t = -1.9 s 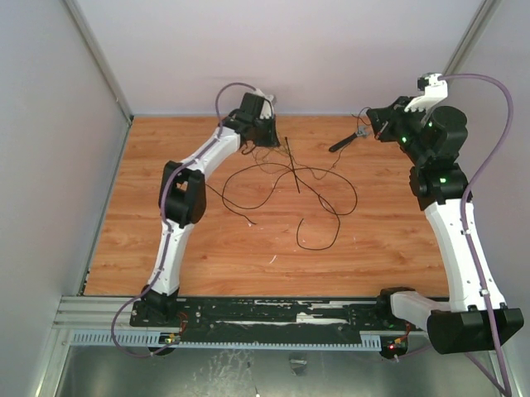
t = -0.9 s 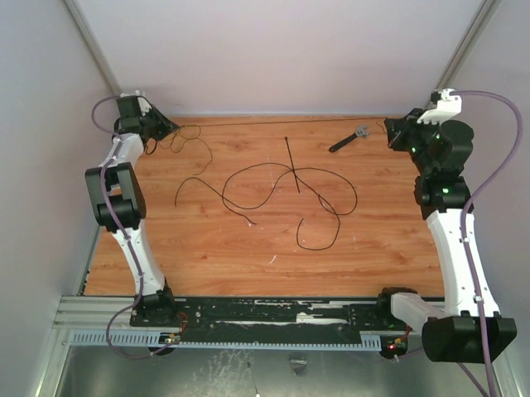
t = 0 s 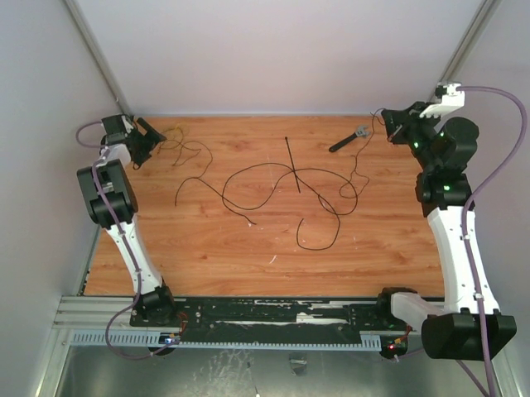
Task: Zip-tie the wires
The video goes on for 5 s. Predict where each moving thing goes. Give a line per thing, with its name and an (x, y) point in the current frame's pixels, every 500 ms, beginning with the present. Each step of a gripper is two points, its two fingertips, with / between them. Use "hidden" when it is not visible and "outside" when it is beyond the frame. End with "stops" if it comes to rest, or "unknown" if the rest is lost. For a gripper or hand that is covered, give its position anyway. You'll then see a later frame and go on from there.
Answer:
thin black wire: (360, 160) (348, 135) (334, 106) (320, 80) (318, 95) (327, 99) (333, 102) (314, 122) (284, 150) (274, 167) (270, 177)
left gripper: (166, 138)/(150, 156) (191, 144)/(175, 163) (219, 148)/(203, 168) (248, 154)/(230, 174) (286, 186)/(267, 203) (319, 199)/(301, 214) (321, 195)/(313, 202) (271, 184)/(268, 186) (210, 175)/(208, 177) (206, 181)/(204, 181) (207, 191)/(205, 192)
right gripper: (382, 111)/(382, 113) (367, 78)/(367, 81) (352, 43)/(352, 46) (337, 9)/(337, 12) (342, 13)/(342, 16) (349, 20)/(349, 24) (358, 24)/(358, 28) (363, 60)/(363, 63) (361, 112)/(361, 114) (349, 145)/(350, 148) (347, 166)/(348, 168)

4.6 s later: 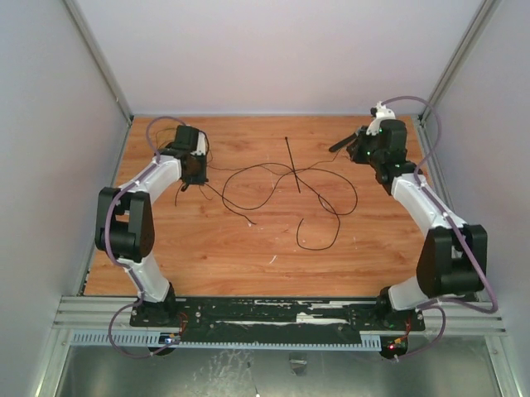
thin black wire: (275, 170) (269, 179) stops
thin brown wire: (189, 151) (189, 151) (189, 151) (189, 151) (189, 151) (189, 151) (186, 144) (167, 104) (148, 69) (148, 80) (179, 85)
yellow wire: (170, 139) (170, 139) (170, 139) (170, 139) (170, 139) (170, 139) (170, 139) (175, 139) (180, 141) (184, 147) (184, 147)
left gripper: (207, 181)/(205, 182) (207, 193)/(205, 194) (210, 190)/(194, 191) (199, 163)/(178, 167) (190, 136)/(169, 142) (195, 143)/(177, 145) (195, 145)/(184, 145) (159, 69)/(154, 70) (124, 3)/(123, 5) (116, 0)/(115, 0) (160, 10)/(160, 12)
right gripper: (347, 149)/(348, 151) (347, 169)/(349, 172) (350, 173)/(360, 175) (353, 168)/(367, 171) (353, 163)/(367, 167) (352, 165)/(366, 168) (350, 163)/(364, 168) (342, 152)/(354, 161) (328, 140)/(339, 153) (286, 135)/(304, 152) (271, 123)/(266, 146)

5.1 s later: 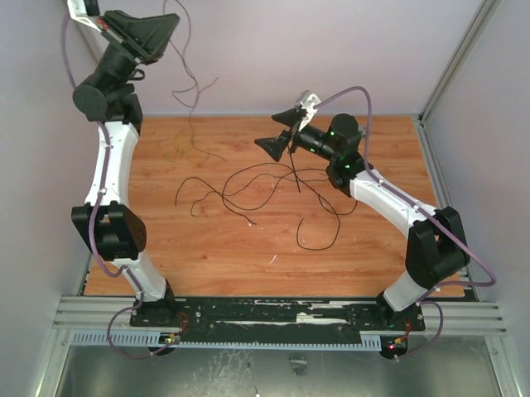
thin brown wire: (190, 83) (234, 101) (232, 106) (239, 104) (233, 107) (229, 110) (225, 113) (225, 123) (243, 164) (258, 194) (265, 198)
left gripper: (179, 15)/(179, 18) (219, 35)/(219, 40) (230, 40)/(230, 45) (231, 39)/(231, 43) (232, 38)/(232, 42) (225, 50)/(225, 54) (216, 66)/(216, 69) (208, 85)/(207, 89) (210, 123)/(201, 134) (216, 159)/(200, 174) (241, 193)/(224, 197)
right gripper: (272, 117)/(254, 141) (281, 117)/(263, 150) (293, 115)/(272, 149) (279, 141)/(264, 173) (265, 158)/(254, 189) (267, 157)/(260, 179) (274, 152)/(271, 164) (281, 149)/(283, 151) (294, 153)/(296, 155) (304, 156)/(306, 158) (311, 156)/(313, 158)

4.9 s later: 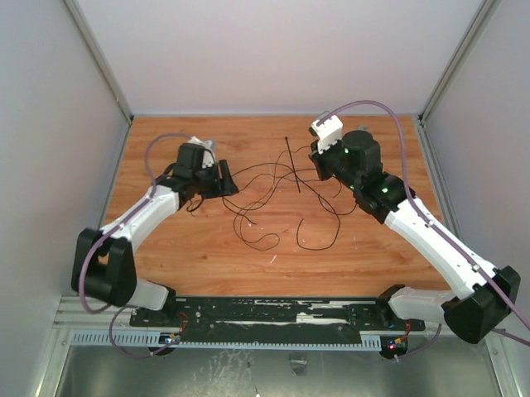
thin brown wire: (265, 198) (267, 198) (267, 199) (270, 197) (282, 181) (296, 177) (293, 180) (282, 177) stops
left gripper: (238, 191)/(222, 196) (254, 201)/(237, 199) (250, 206)/(238, 204) (243, 202)/(240, 202) (216, 174)/(213, 175) (184, 169)/(182, 171) (175, 175)/(173, 178) (173, 191)/(172, 194) (170, 193)/(166, 201) (166, 183)/(157, 202) (161, 144)/(148, 164)
right gripper: (311, 156)/(312, 158) (316, 156)/(318, 158) (316, 156)/(318, 159) (320, 154)/(322, 157) (348, 147)/(349, 149) (404, 147)/(405, 150) (405, 159)/(406, 161) (384, 177)/(385, 179) (374, 184)/(379, 187) (373, 184)/(385, 188) (377, 172)/(391, 177)

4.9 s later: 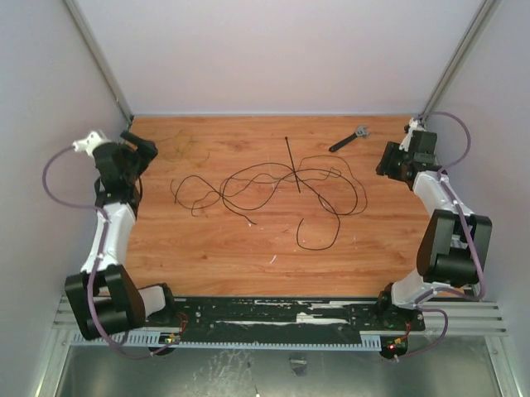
yellow wire: (184, 147) (184, 147) (184, 147) (184, 147) (180, 124) (190, 80) (208, 75) (209, 80) (207, 89) (207, 95) (212, 101)
left gripper: (157, 146)/(145, 167) (178, 137)/(160, 152) (185, 141)/(170, 150) (189, 145)/(181, 148) (179, 109)/(178, 111) (181, 49)/(180, 52) (188, 25)/(188, 29) (184, 19)/(184, 23) (179, 13)/(179, 17) (176, 10)/(176, 14) (175, 21)/(175, 25)
right gripper: (377, 173)/(391, 178) (378, 171)/(392, 176) (378, 171)/(392, 176) (378, 171)/(392, 176) (372, 167)/(388, 174) (349, 150)/(366, 166) (321, 143)/(316, 166) (295, 152)/(279, 178) (259, 176)/(250, 206) (232, 206)/(229, 223) (235, 218)/(235, 220)

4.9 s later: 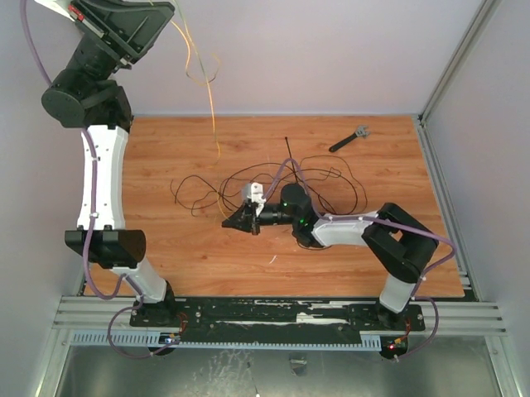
yellow wire: (207, 93) (226, 121) (245, 149) (262, 172) (270, 172) (277, 172) (282, 172) stops
left gripper: (174, 5)/(174, 9) (179, 62)/(179, 65) (184, 118)/(183, 121) (190, 165)/(189, 168) (199, 169)/(198, 171) (210, 167)/(210, 169) (216, 168)/(215, 170) (210, 153)/(201, 163) (204, 147)/(194, 165) (200, 146)/(191, 170) (196, 148)/(189, 174)
right gripper: (222, 222)/(222, 225) (267, 206)/(268, 209) (312, 190)/(314, 192) (350, 177)/(352, 179) (357, 180)/(359, 182) (366, 182)/(368, 183) (371, 182)/(374, 184) (367, 185)/(377, 187) (348, 171)/(363, 173) (326, 150)/(342, 154) (308, 132)/(325, 134)

